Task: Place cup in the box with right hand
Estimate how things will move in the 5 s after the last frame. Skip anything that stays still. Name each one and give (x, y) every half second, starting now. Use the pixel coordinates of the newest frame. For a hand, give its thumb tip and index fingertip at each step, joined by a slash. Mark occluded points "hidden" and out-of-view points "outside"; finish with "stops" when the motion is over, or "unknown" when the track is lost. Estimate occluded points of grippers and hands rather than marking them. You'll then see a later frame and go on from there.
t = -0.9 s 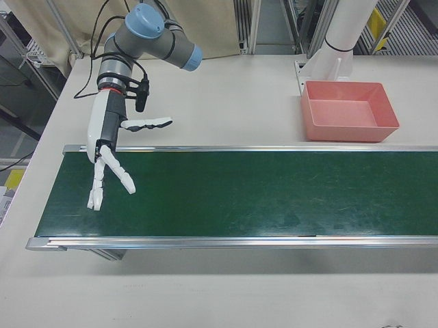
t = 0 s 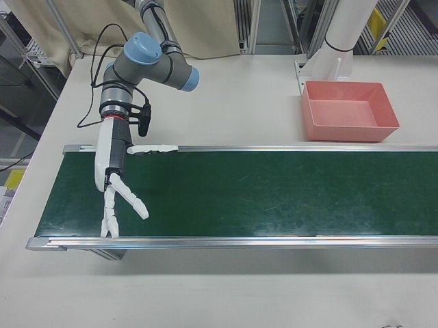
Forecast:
blue plastic cup: hidden hidden hidden hidden hidden (437, 178) (404, 178) (361, 178) (316, 178) (270, 178) (225, 178)
five-fingered robot hand: (177, 148)/(146, 217) (181, 150)/(151, 217) (185, 151)/(156, 217) (185, 150)/(156, 216) (184, 150)/(156, 215) (183, 149)/(156, 213) (187, 148)/(164, 213) (192, 147)/(171, 213) (196, 148)/(175, 213) (199, 148)/(179, 213) (201, 148)/(183, 212)

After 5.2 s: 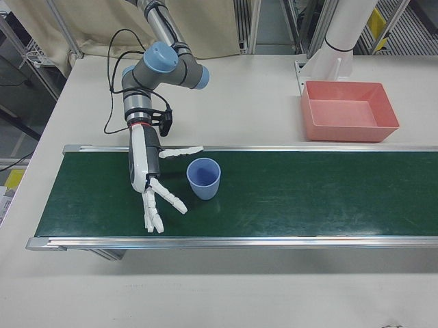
blue plastic cup: (203, 178) (192, 167) (180, 156) (255, 119) (339, 79) (363, 67) (365, 66) (365, 67) (343, 93) (324, 115) (325, 117)
five-fingered robot hand: (203, 148)/(185, 212) (192, 144)/(190, 195) (182, 140)/(194, 179) (259, 106)/(275, 135) (345, 70)/(365, 89) (367, 59)/(391, 75) (369, 56)/(394, 76) (368, 56)/(394, 81) (371, 53)/(393, 78) (365, 56)/(384, 81) (305, 94)/(329, 114)

